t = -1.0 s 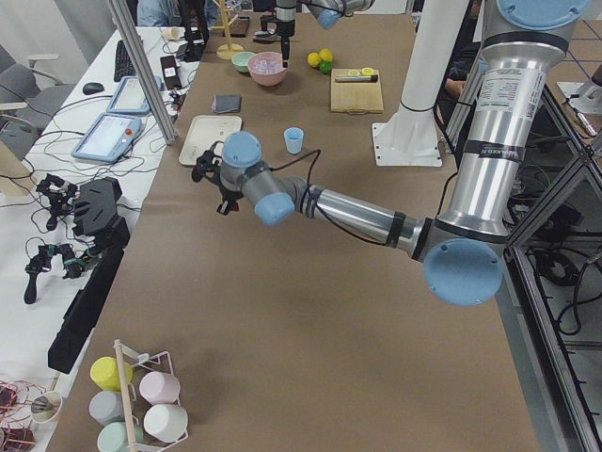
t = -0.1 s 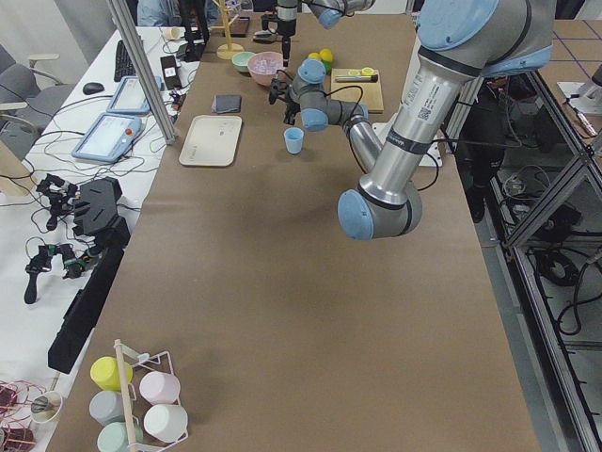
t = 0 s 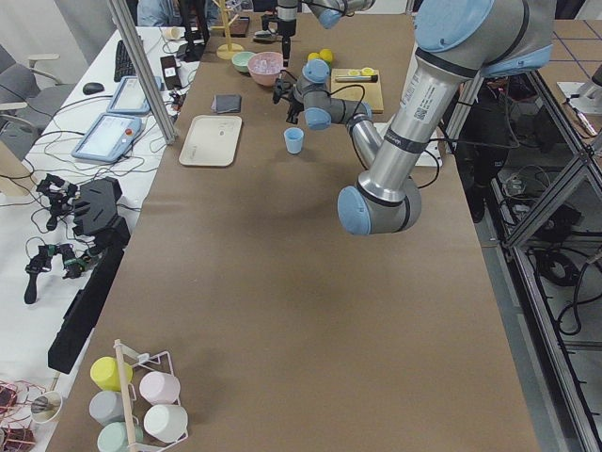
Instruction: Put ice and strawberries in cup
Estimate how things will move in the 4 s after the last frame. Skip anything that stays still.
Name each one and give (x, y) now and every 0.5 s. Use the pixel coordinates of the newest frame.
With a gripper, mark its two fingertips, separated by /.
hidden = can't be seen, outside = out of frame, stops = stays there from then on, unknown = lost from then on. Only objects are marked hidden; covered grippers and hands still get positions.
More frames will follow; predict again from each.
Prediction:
robot's left gripper: (288, 123)/(288, 117) (288, 130)/(289, 123) (290, 138)/(292, 124) (280, 142)/(287, 124) (249, 179)/(258, 160) (224, 250)/(239, 226) (242, 313)/(256, 282) (258, 340)/(268, 307) (257, 341)/(267, 307)
robot's right gripper: (286, 70)/(286, 62) (288, 72)/(288, 64) (289, 73)/(288, 65) (285, 67)/(284, 59) (283, 47)/(281, 38) (293, 20)/(290, 12) (305, 9)/(305, 2) stops

